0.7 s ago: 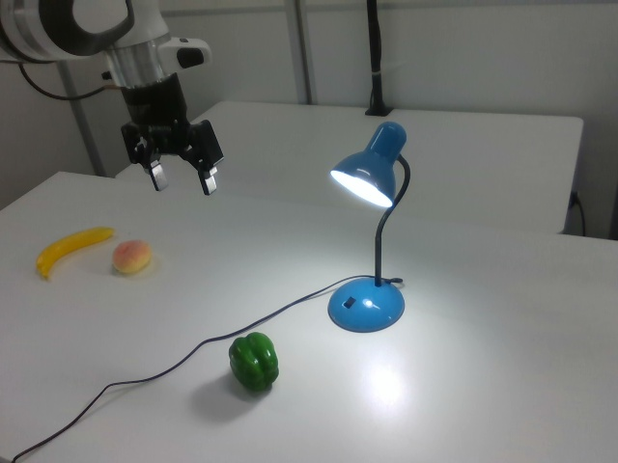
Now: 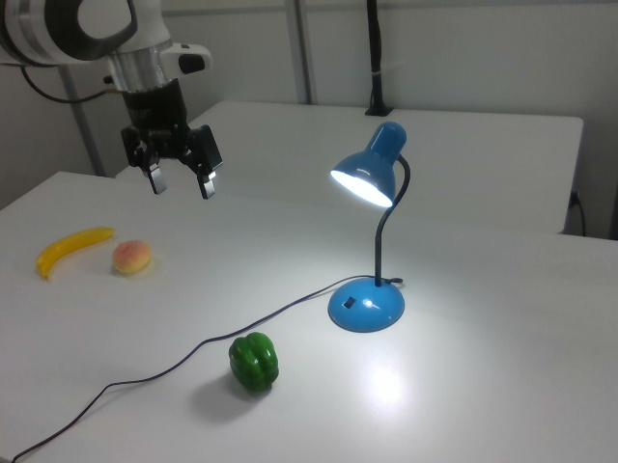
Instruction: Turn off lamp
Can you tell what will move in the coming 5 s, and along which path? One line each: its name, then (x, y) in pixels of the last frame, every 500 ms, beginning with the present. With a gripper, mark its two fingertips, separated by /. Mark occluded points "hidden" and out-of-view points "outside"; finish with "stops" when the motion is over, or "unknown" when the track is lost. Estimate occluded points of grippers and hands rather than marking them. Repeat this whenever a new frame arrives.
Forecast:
gripper: (209, 196)/(164, 192) (209, 200)/(166, 196) (195, 206)/(184, 205) (190, 207)/(190, 207) (222, 237)/(221, 237) (252, 269)/(251, 269) (285, 295)/(285, 295) (312, 310)/(312, 310) (334, 310)/(334, 310) (345, 303)/(345, 303) (348, 302)/(348, 302)

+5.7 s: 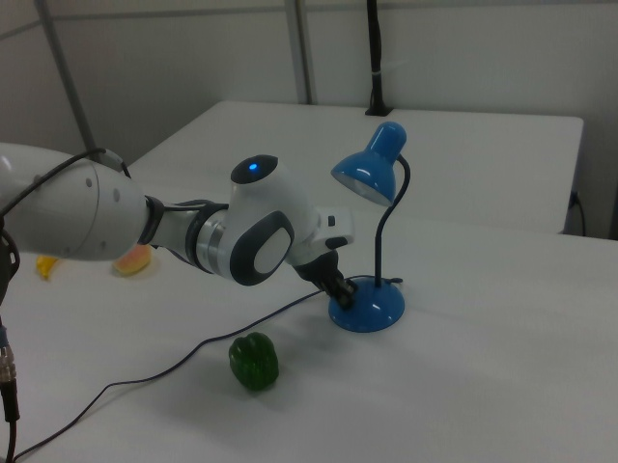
gripper: (348, 305)/(347, 305) (337, 324)/(337, 324) (297, 304)/(297, 303) (224, 249)/(224, 249) (165, 213)/(165, 213) (145, 206)/(136, 206) (167, 191)/(124, 188) (180, 189)/(134, 188) (184, 193)/(138, 192) (192, 190)/(146, 189) (206, 193)/(161, 190)

